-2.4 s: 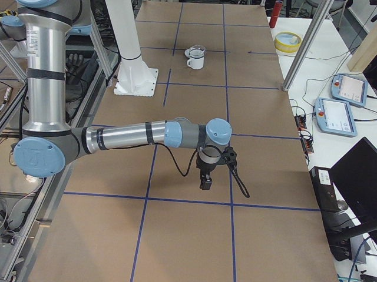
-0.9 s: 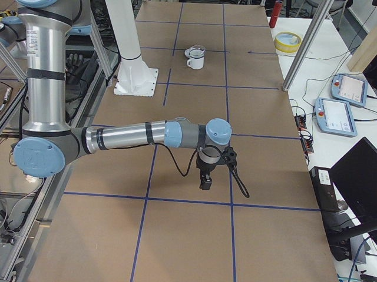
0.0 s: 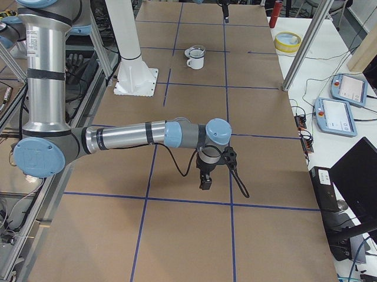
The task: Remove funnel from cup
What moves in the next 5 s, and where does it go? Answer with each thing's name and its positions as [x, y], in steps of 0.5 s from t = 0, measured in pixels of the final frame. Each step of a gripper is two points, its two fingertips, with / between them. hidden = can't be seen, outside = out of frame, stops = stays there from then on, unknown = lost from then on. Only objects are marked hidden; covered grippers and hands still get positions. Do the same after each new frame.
clear funnel: [197, 51] [197, 51] [197, 51] [197, 51] [197, 51] [203, 47] [217, 39] [235, 39] [243, 49] [247, 58] [247, 59]
robot's left gripper: [224, 22]/[225, 26] [213, 39]/[216, 45] [198, 51]/[201, 59] [195, 56]/[197, 62] [196, 59]/[196, 60] [198, 51]/[199, 51] [215, 37]/[215, 37] [240, 38]/[240, 38] [252, 49]/[253, 49] [250, 56]/[251, 55] [248, 57]/[250, 56]

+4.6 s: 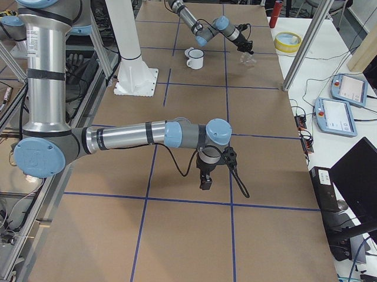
white lid with knob: [191, 52] [191, 52] [191, 52] [191, 52] [191, 52] [191, 52] [191, 52] [191, 52] [191, 52] [191, 51] [191, 43]
robot's left gripper: [250, 56]/[250, 56] [248, 57]/[250, 56] [240, 51]/[248, 49] [222, 35]/[228, 38] [204, 22]/[205, 27] [193, 36]/[193, 43] [193, 45]/[192, 51] [191, 47]/[190, 53] [190, 49]/[190, 54] [190, 50]/[190, 53] [190, 42]/[190, 44]

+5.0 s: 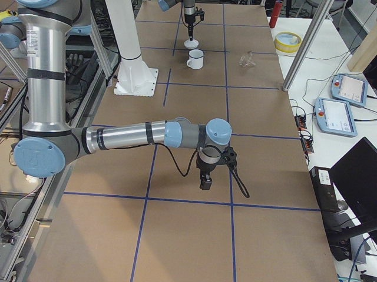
white lid with knob: [191, 43] [193, 38] [195, 43] [197, 49] stops
robot's left gripper: [190, 42]/[190, 44] [193, 33]/[193, 35] [197, 42]/[198, 45] [197, 46]/[197, 49] [196, 48]/[196, 50] [195, 49]/[195, 51] [194, 49]/[194, 51] [194, 49]/[195, 52] [194, 49]/[195, 52] [194, 48]/[195, 52] [197, 43]/[197, 50]

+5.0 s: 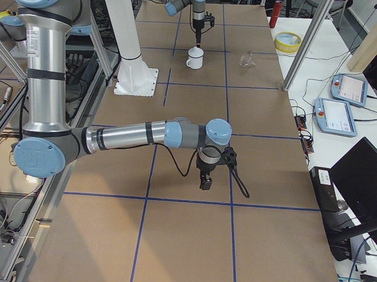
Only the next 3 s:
robot's left gripper: [197, 43]/[197, 50] [207, 26]/[205, 32] [211, 3]/[209, 9] outside/[204, 2] outside stops

